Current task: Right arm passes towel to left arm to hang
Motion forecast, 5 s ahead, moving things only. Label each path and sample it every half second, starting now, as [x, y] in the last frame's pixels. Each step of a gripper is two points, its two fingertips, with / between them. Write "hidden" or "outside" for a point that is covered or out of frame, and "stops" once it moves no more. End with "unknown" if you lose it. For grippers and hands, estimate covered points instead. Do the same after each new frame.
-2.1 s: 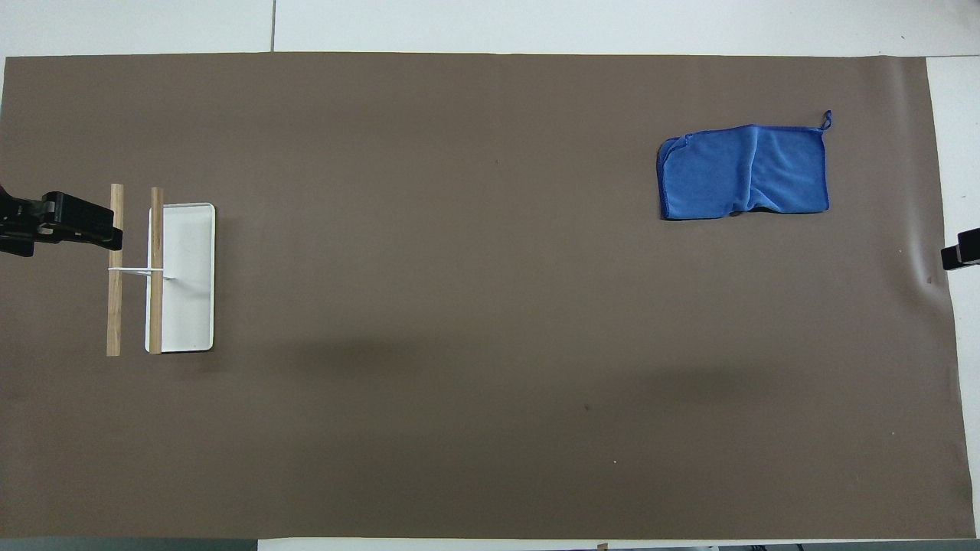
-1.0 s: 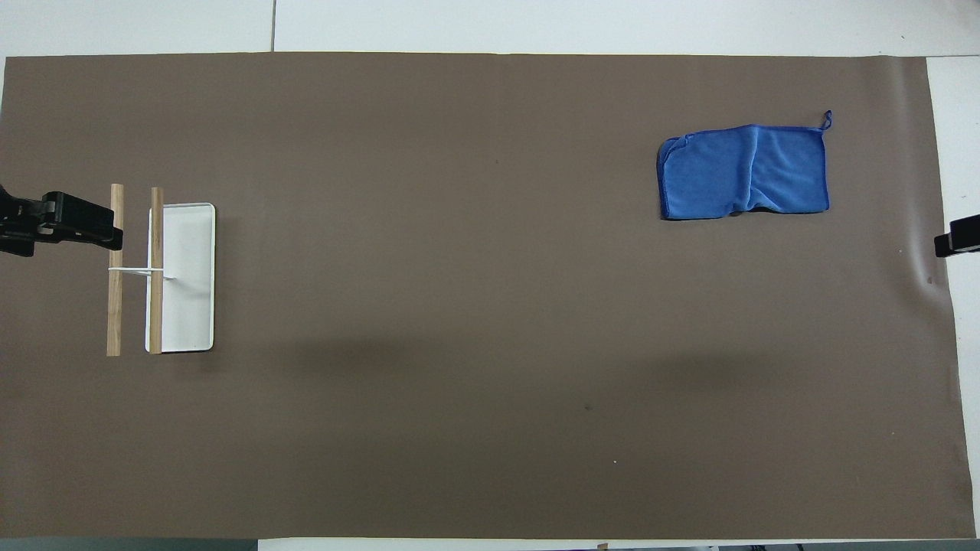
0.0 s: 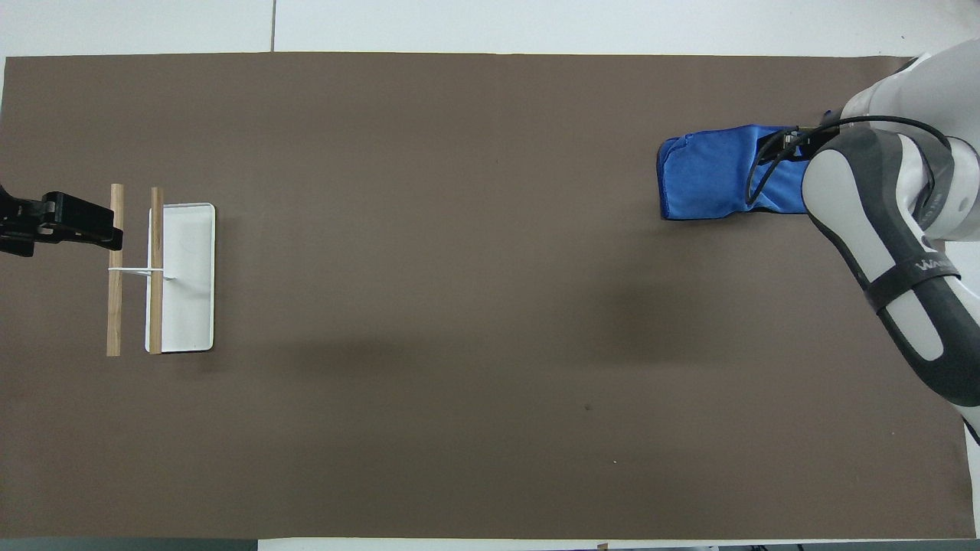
blue towel: [744, 171] [744, 171] [744, 171] [746, 171] [711, 169] [653, 167] [565, 182] [465, 211] [391, 236] [356, 243] [348, 242]
robot's left gripper: [113, 240]/[30, 246] [113, 240]/[30, 246] [113, 240]/[30, 246] [113, 240]/[30, 246] [113, 240]/[30, 246] [113, 240]/[30, 246] [113, 240]/[30, 246] [132, 241]/[49, 245] [195, 231]/[122, 261] [272, 222]/[233, 286] [291, 213]/[274, 287]
robot's right gripper: [818, 162]/[760, 158] [787, 163]/[735, 160] [760, 169]/[723, 168] [747, 172]/[745, 172] [744, 160]/[742, 160] [677, 148]/[674, 147] [584, 156]/[581, 155] [475, 183]/[473, 182] [401, 210]/[399, 208] [375, 206]/[373, 203] [366, 205]/[364, 203]

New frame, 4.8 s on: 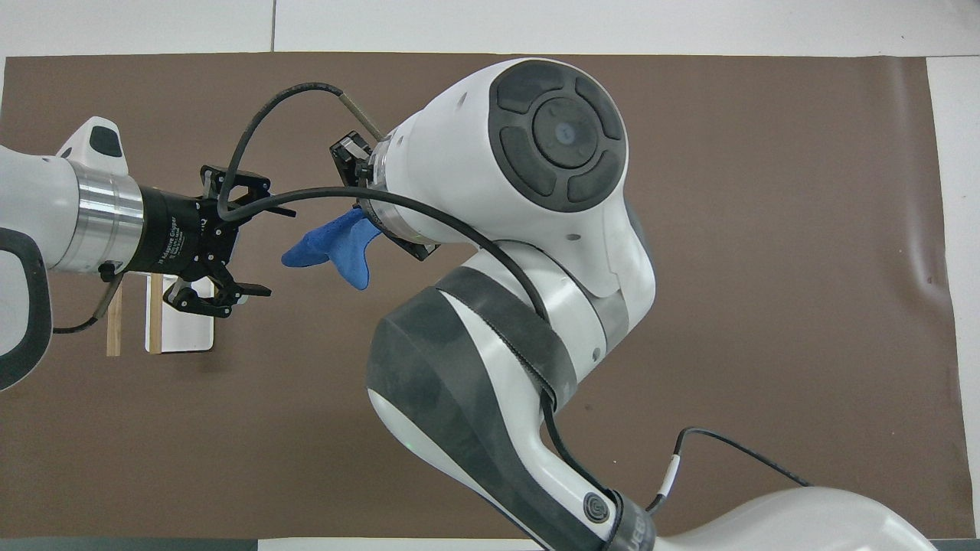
blue towel: [348, 242] [348, 242] [346, 239] [350, 242] [349, 244] [335, 241] [267, 243] [204, 239] [157, 234] [137, 233] [130, 233]
robot's left gripper: [288, 214]/[265, 286] [300, 206]/[290, 279] [304, 224]/[303, 240] [299, 225]/[299, 227] [299, 223]/[298, 225] [282, 213]/[282, 215] [213, 207]/[212, 208] [118, 192]/[116, 192] [38, 196]/[36, 196] outside outside
robot's right gripper: [367, 206]/[364, 204] [366, 205]/[364, 203] [366, 205]/[364, 203] [366, 205]/[364, 203] [404, 217]/[368, 174] [559, 181]/[489, 148] [761, 152]/[683, 137] [978, 189]/[885, 179] outside/[939, 246] outside/[941, 268] outside/[955, 270]

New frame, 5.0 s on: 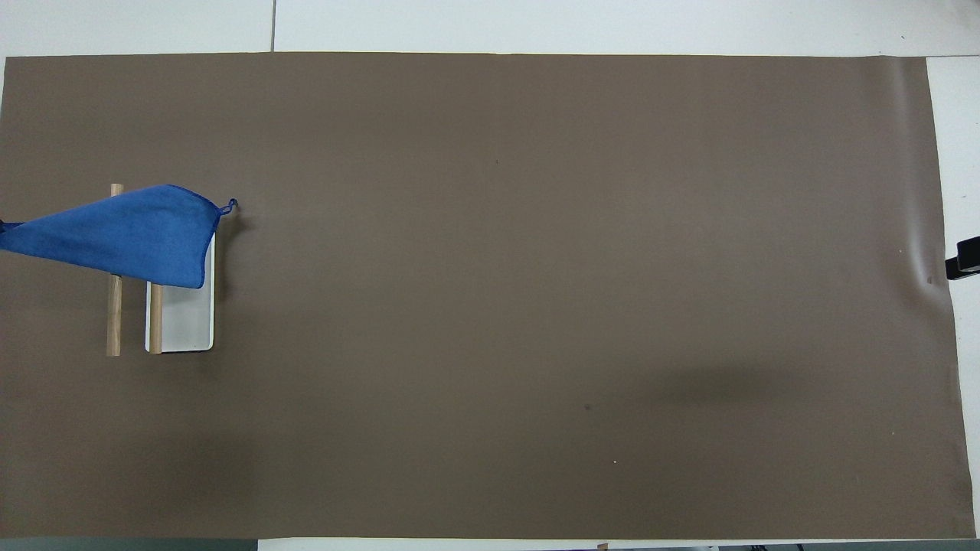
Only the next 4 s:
blue towel: [130, 233] [134, 234] [146, 236] [155, 237] stops
robot's left gripper: outside [10, 224]/outside [16, 210]/outside [119, 198]/[45, 216] [130, 196]/[49, 212] [132, 211]/[52, 228] [129, 245]/[46, 261] [114, 231]/[28, 241] [115, 241]/[29, 248]

